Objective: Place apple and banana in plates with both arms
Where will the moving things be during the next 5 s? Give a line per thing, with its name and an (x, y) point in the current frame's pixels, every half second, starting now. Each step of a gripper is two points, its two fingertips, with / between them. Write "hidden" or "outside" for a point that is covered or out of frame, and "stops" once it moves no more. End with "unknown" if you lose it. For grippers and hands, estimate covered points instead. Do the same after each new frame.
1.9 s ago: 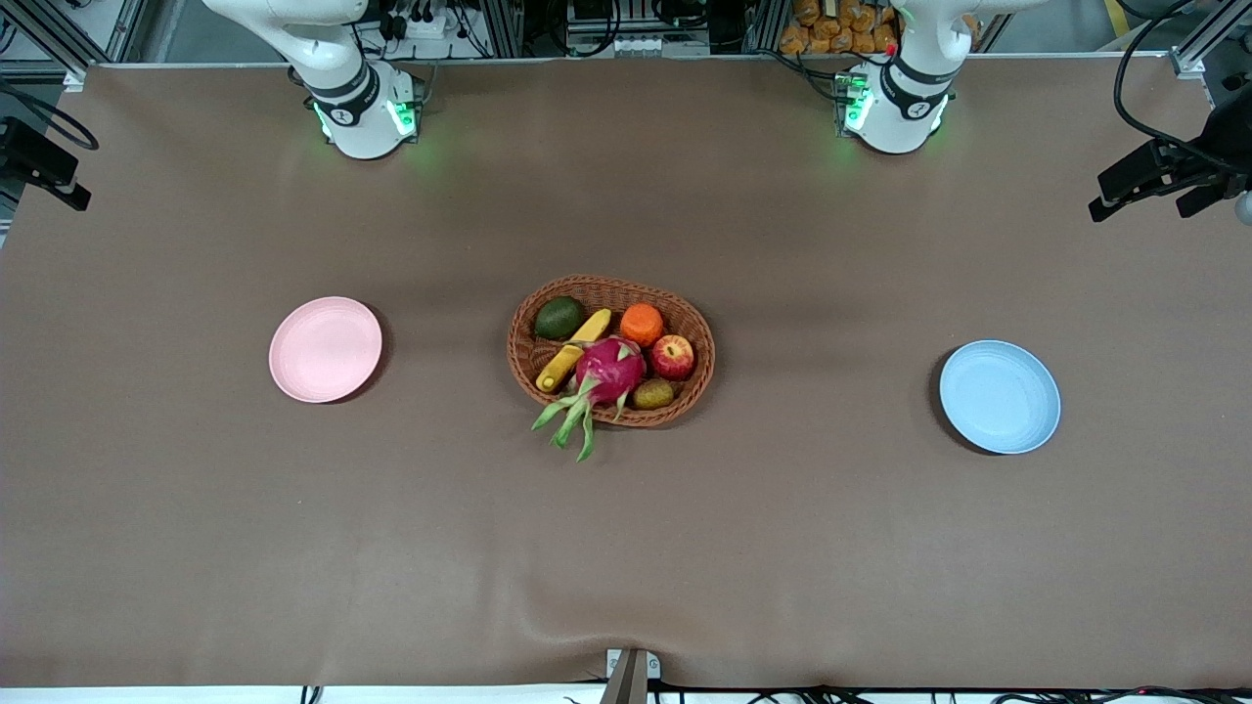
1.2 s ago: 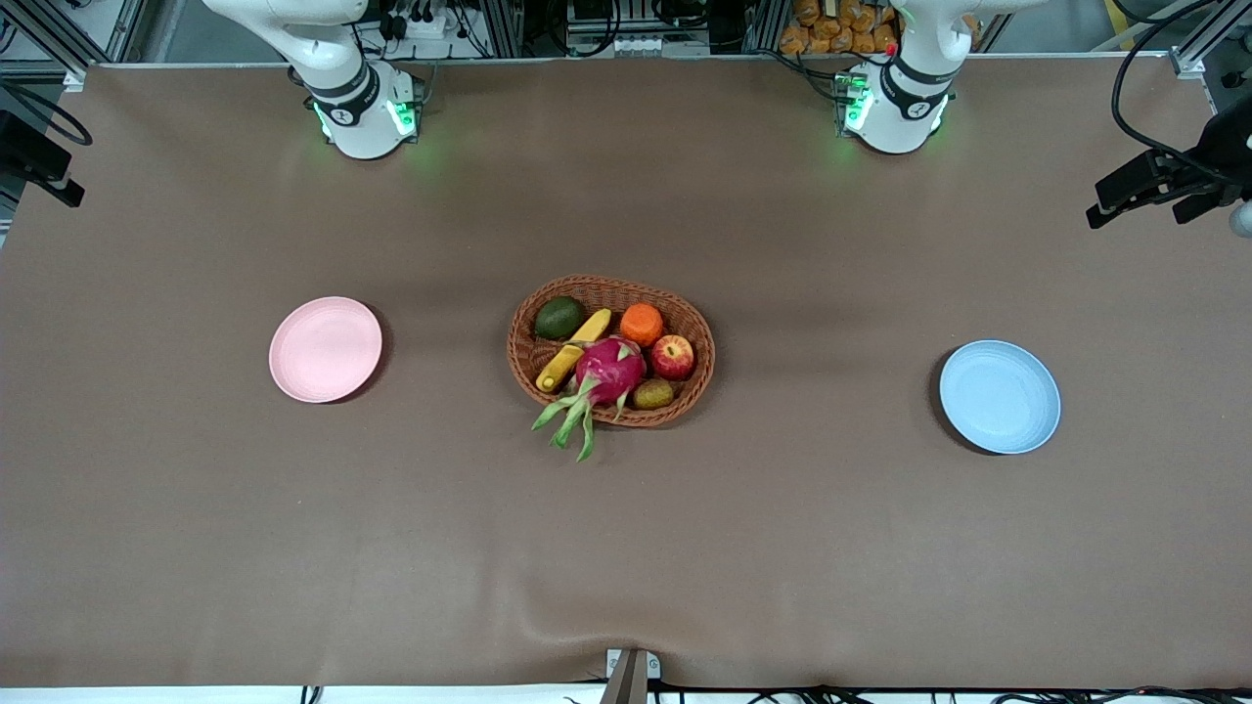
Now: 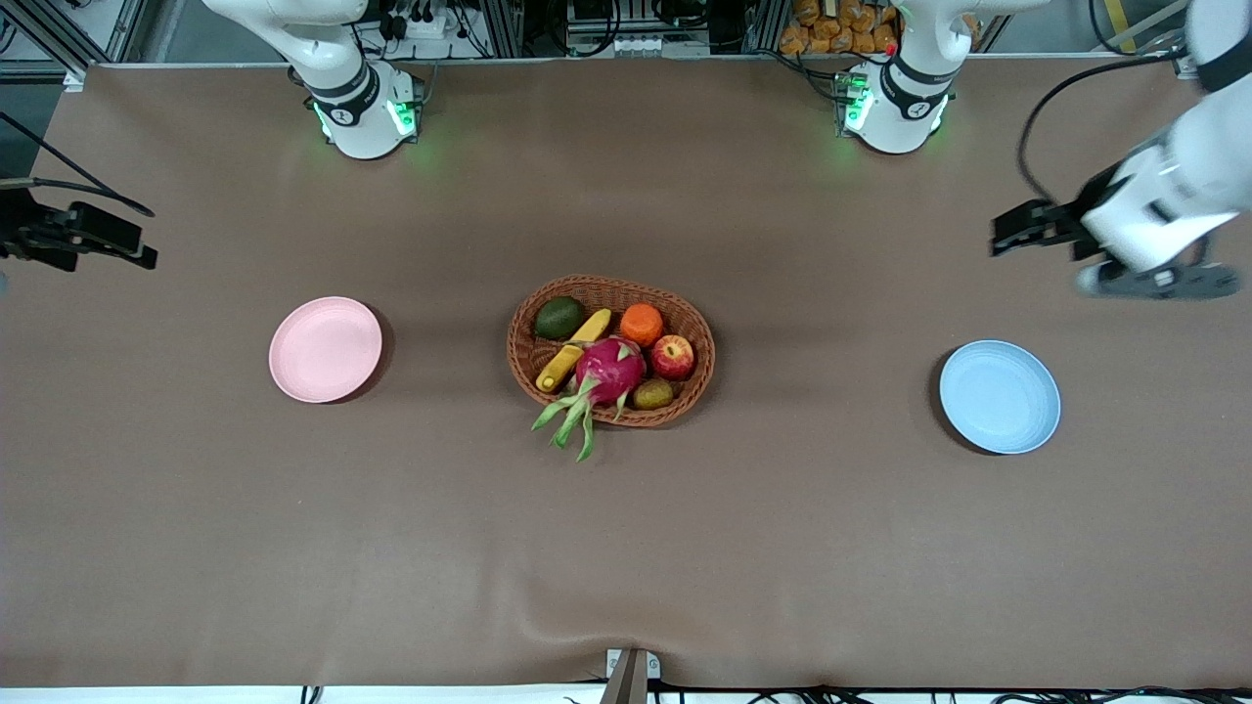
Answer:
red apple: (671, 356) (671, 356) (671, 356) (671, 356) (671, 356) (671, 356) (671, 356) (679, 353) (728, 345) (828, 357) (932, 366)
robot's left gripper: (995, 250)/(1070, 253) (866, 300)/(929, 308) (761, 336)/(819, 341) (697, 350)/(751, 350) (659, 351)/(710, 350) (647, 360)/(697, 358) (644, 359)/(694, 357) (654, 362)/(690, 361) (710, 348)/(750, 345) (811, 363)/(850, 363) (921, 372)/(961, 372)
robot's right gripper: (83, 264)/(156, 262) (255, 267)/(324, 277) (408, 283)/(466, 313) (479, 328)/(522, 369) (509, 354)/(546, 396) (513, 362)/(546, 400) (516, 365)/(545, 398) (522, 371)/(547, 399) (526, 372)/(549, 398) stops

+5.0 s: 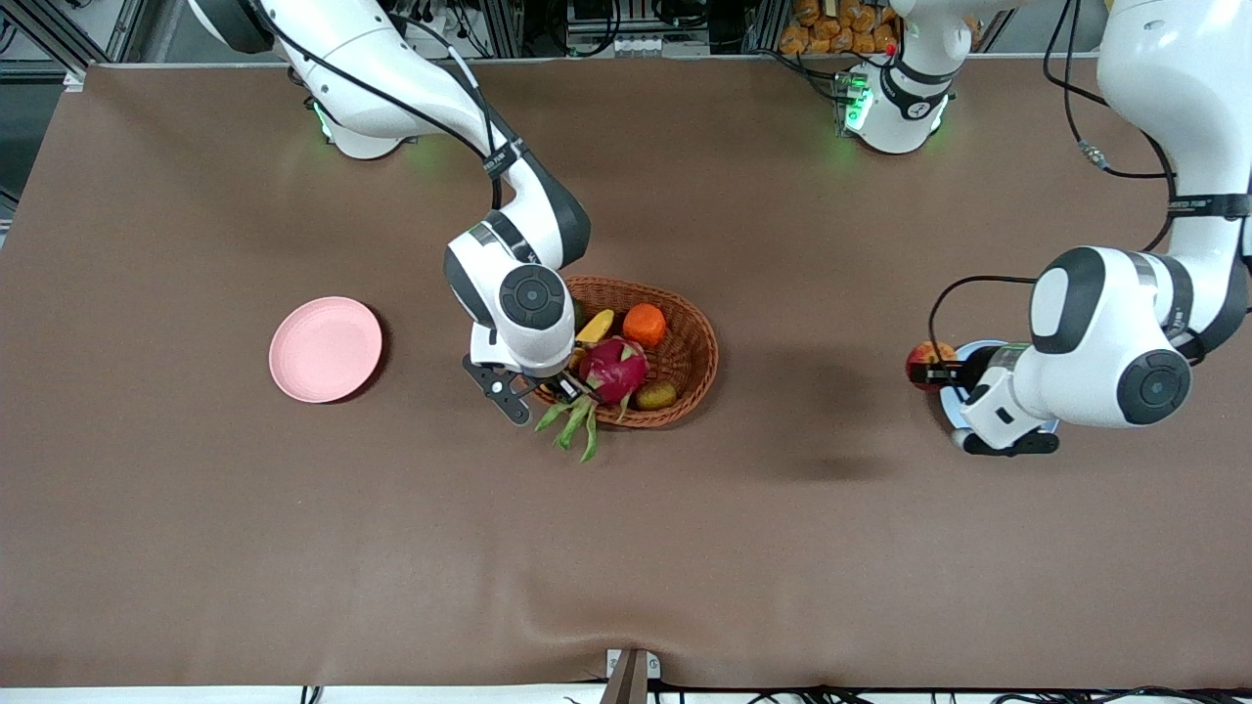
red apple: (929, 366) (984, 381) (1005, 389) stops
yellow banana: (577, 348) (577, 348) (581, 348) (583, 348) (585, 348) (577, 350) (557, 356) (528, 349) (496, 337) (433, 338) (360, 336)
robot's left gripper: (915, 372)/(955, 371) (974, 385)/(1012, 389) (991, 392)/(1029, 399) (993, 387)/(1029, 395) (980, 392)/(1029, 403) (977, 371)/(1037, 377) (1016, 349)/(1090, 355) (1039, 343)/(1115, 348) (1078, 290)/(1158, 289) (1086, 257)/(1167, 256) (1094, 252)/(1175, 250)
robot's right gripper: (535, 371)/(554, 391) (536, 372)/(553, 390) (540, 376)/(550, 386) (540, 376)/(548, 385) (544, 373)/(552, 381) (534, 368)/(542, 376) (534, 367)/(543, 375) (508, 336)/(518, 343) (478, 324)/(489, 331) (413, 332)/(425, 338) (330, 338)/(343, 343)

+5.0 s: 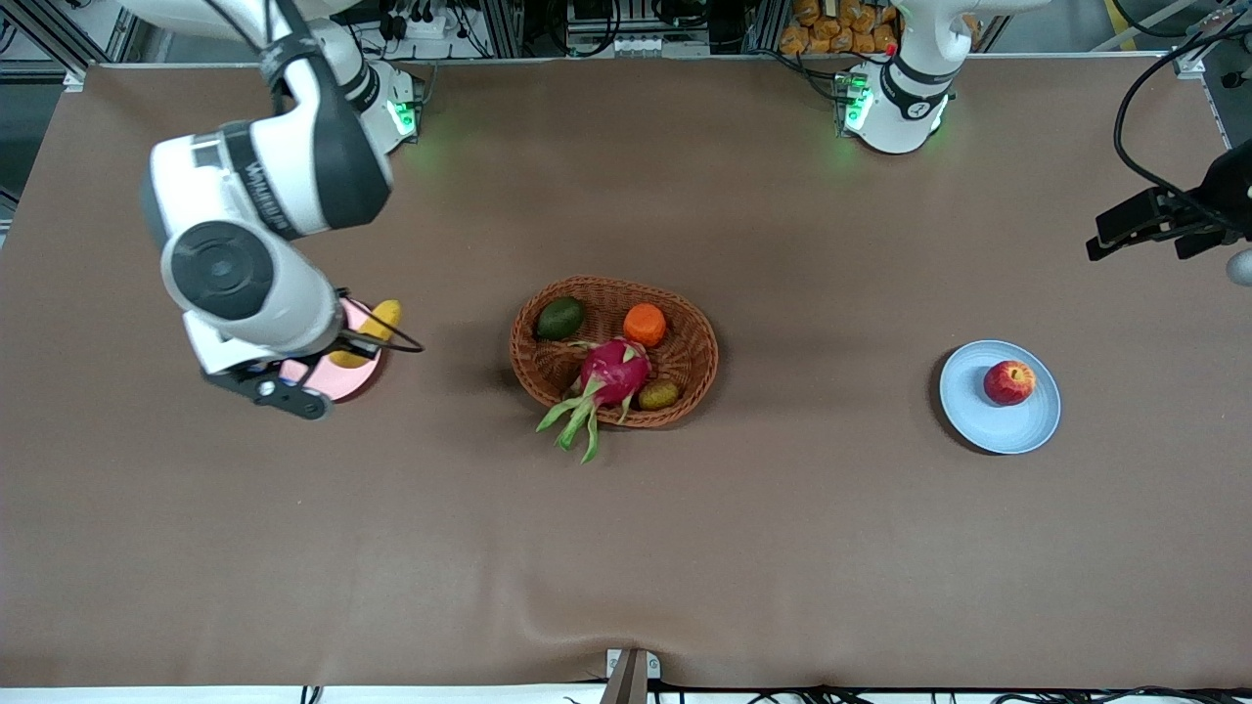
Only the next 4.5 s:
yellow banana: (364, 336) (303, 337) (303, 338) (312, 342) stops
robot's left gripper: (1093, 254)/(1174, 251) (1098, 209)/(1180, 207) (1099, 209)/(1180, 206) (1090, 209)/(1172, 207) stops
robot's right gripper: (335, 337)/(348, 342) (257, 339)/(269, 342) (258, 347)/(270, 350) (273, 357)/(284, 360) (284, 372)/(306, 379) (259, 384)/(313, 403) (213, 384)/(273, 404) (150, 358)/(219, 373) (120, 335)/(191, 350) (89, 293)/(161, 306)

